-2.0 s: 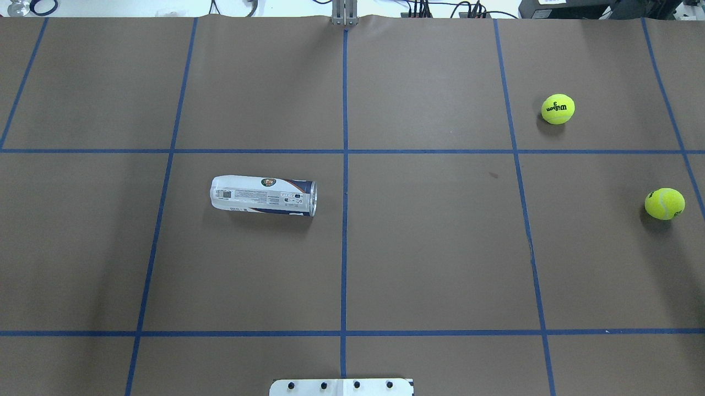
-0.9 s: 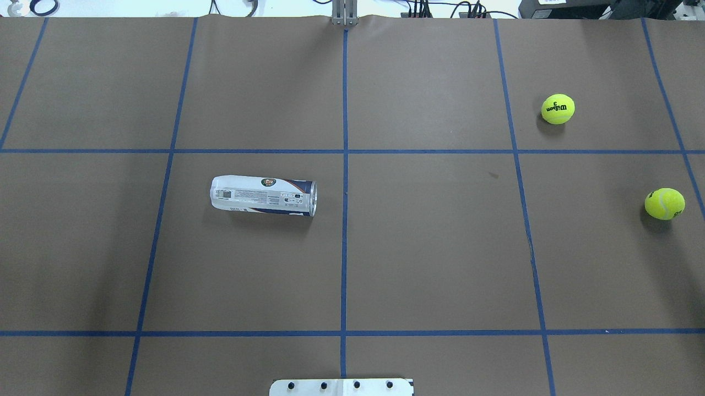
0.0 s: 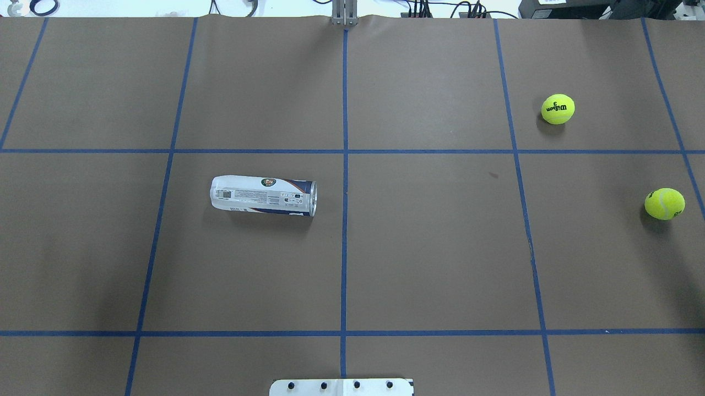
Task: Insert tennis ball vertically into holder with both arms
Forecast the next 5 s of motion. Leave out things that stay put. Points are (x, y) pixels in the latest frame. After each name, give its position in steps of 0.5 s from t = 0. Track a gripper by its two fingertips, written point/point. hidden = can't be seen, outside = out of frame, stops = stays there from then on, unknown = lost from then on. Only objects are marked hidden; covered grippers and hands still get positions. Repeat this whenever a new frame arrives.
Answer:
robot's left gripper: outside outside outside (20, 70)/(45, 98) (137, 88)/(153, 120) (229, 126)/(239, 161) (287, 140)/(295, 180) (301, 149)/(302, 190) (310, 170)/(309, 210) (316, 179)/(314, 219) (313, 184)/(312, 223)

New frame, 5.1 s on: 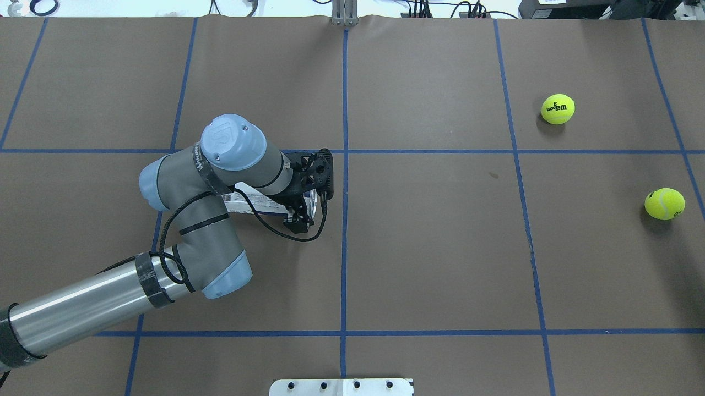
tennis ball can: (264, 198) (266, 199) (266, 197) (266, 196) (266, 196) (266, 195) (267, 192) (274, 183) (298, 174) (322, 169) (346, 165)
robot's left gripper: (314, 186)/(312, 225) (317, 189)/(316, 227) (321, 187)/(320, 225) (323, 189)/(322, 222) (321, 185)/(320, 223) (319, 185)/(318, 223) (319, 185)/(318, 219) (326, 177)/(325, 209) (352, 157)/(353, 194) (388, 138)/(393, 179) (397, 116)/(403, 163)

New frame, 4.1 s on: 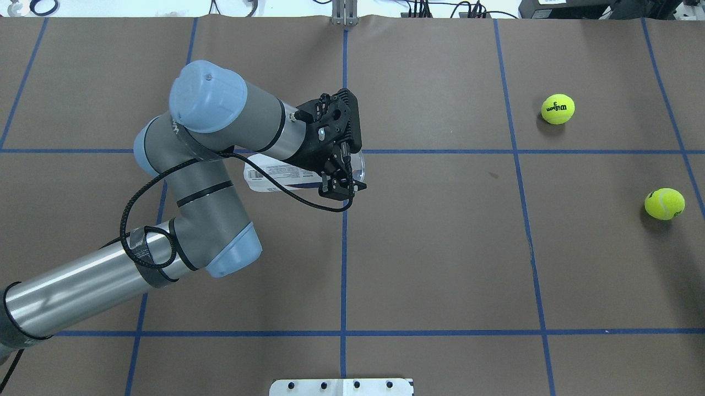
tennis ball can: (304, 172) (328, 168) (353, 164) (377, 160) (361, 166) (342, 175) (343, 186) (347, 194) (350, 195) (354, 194) (352, 199)
robot's left gripper: (361, 152)/(363, 189) (394, 132)/(399, 176) (396, 112)/(404, 158) (395, 113)/(412, 151) (355, 120)/(372, 151) (345, 127)/(362, 154) (348, 141)/(364, 167) (349, 148)/(367, 178) (346, 150)/(365, 182) stops

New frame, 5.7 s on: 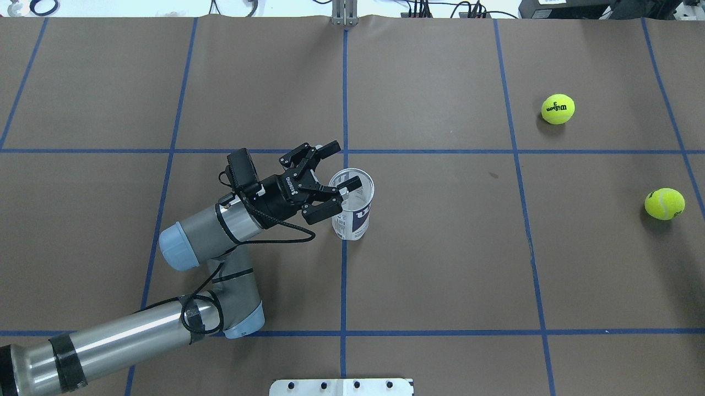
robot's left gripper: (344, 147)/(363, 181) (343, 139)/(361, 175) (320, 126)/(335, 168) (312, 132)/(320, 177) (316, 166)/(318, 213) (325, 178)/(327, 225) (337, 174)/(340, 221) (342, 178)/(345, 224) (359, 184)/(364, 231) (368, 188)/(373, 230) (369, 189)/(374, 227)

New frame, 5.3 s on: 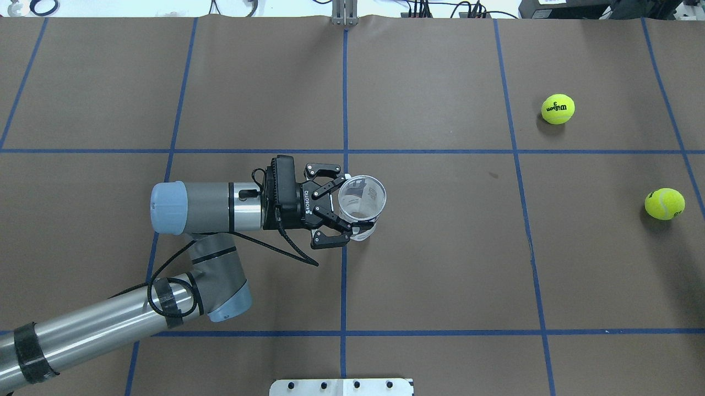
yellow tennis ball: (664, 204) (664, 204) (664, 204) (664, 204) (664, 204) (664, 204) (664, 204) (659, 204) (628, 184) (569, 143) (478, 117)
robot's right gripper: outside outside outside (683, 177)/outside (676, 192)/outside (663, 200)/outside (658, 207)/(701, 206) (660, 207)/(690, 207) (632, 188)/(659, 187) (572, 136)/(596, 143) (471, 92)/(498, 114)

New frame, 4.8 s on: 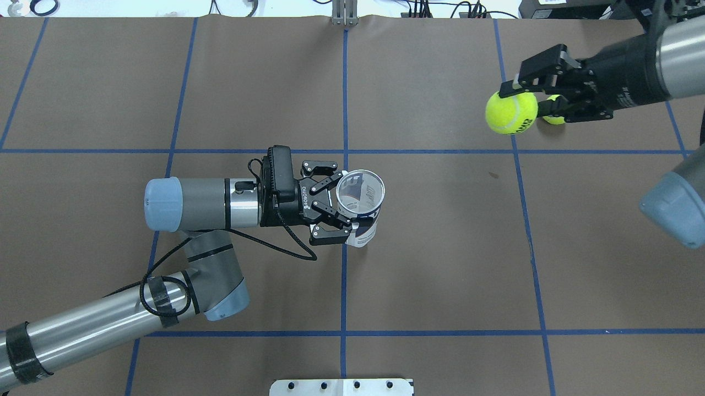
yellow tennis ball: (511, 111) (407, 128) (366, 157) (363, 171) (364, 173) (365, 175) (362, 181) (358, 190) (354, 203) (354, 230) (354, 233)
robot's right gripper: (508, 97)/(533, 116) (394, 107)/(425, 131) (344, 141)/(378, 162) (351, 154)/(385, 173) (353, 156)/(387, 176) (353, 157)/(386, 177) (351, 161)/(385, 180) (348, 168)/(383, 186) (339, 166)/(390, 192) (344, 162)/(395, 186) (425, 120)/(479, 134)

